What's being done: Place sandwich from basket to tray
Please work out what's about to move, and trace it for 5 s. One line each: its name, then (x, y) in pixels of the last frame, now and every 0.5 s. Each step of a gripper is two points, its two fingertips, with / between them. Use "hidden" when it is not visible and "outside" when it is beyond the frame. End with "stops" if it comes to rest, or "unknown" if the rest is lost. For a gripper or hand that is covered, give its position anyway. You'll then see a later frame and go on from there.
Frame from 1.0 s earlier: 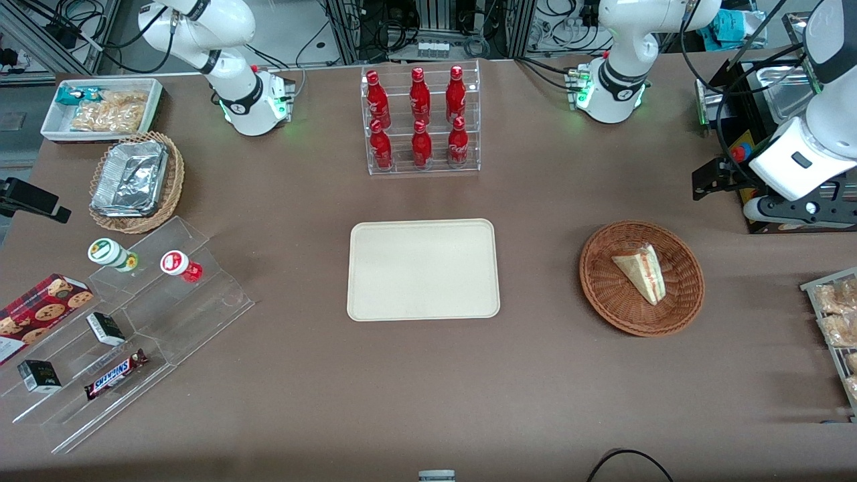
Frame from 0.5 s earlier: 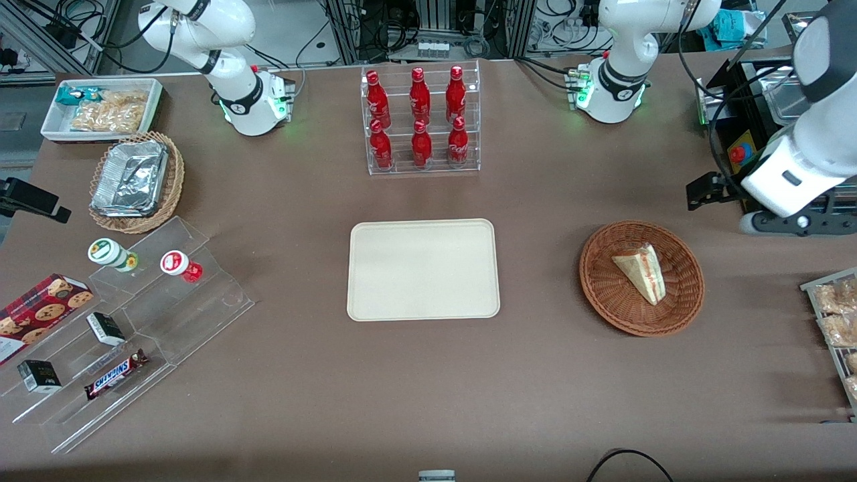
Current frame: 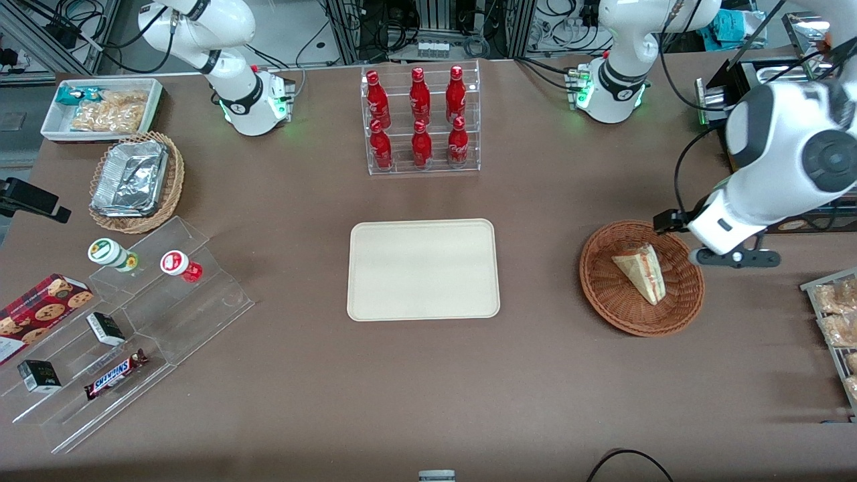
triangular sandwich: (641, 272) (641, 274) (642, 275) (642, 276) (600, 277) (559, 278) (517, 277) (475, 274) (434, 270) (419, 269) (419, 268)
gripper: (659, 232)/(705, 233) (638, 252)/(676, 244) (638, 261)/(669, 243) (633, 265)/(652, 251) (642, 255)/(647, 252) (584, 248)/(590, 247) (497, 259)/(503, 258) (435, 261)/(441, 260) (417, 251)/(422, 251) (409, 252)/(431, 250) (410, 245)/(448, 239)

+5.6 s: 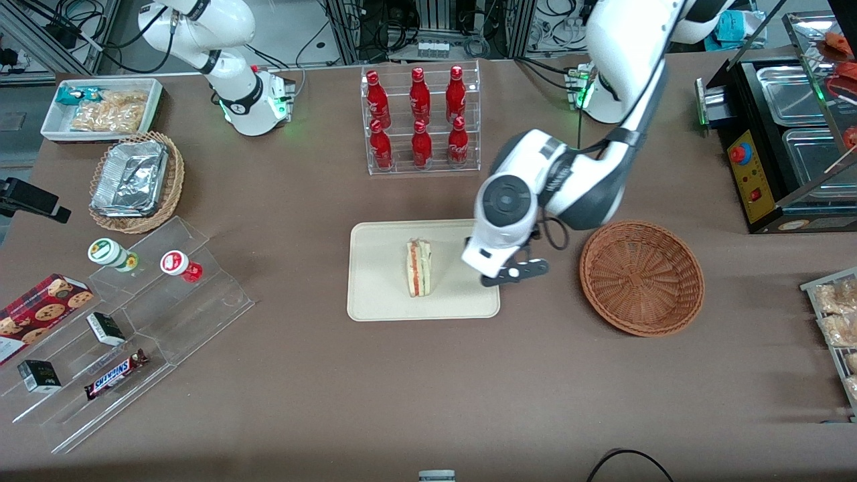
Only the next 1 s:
gripper: (482, 250)/(521, 241) (564, 237)/(607, 233) (623, 203)/(670, 206)

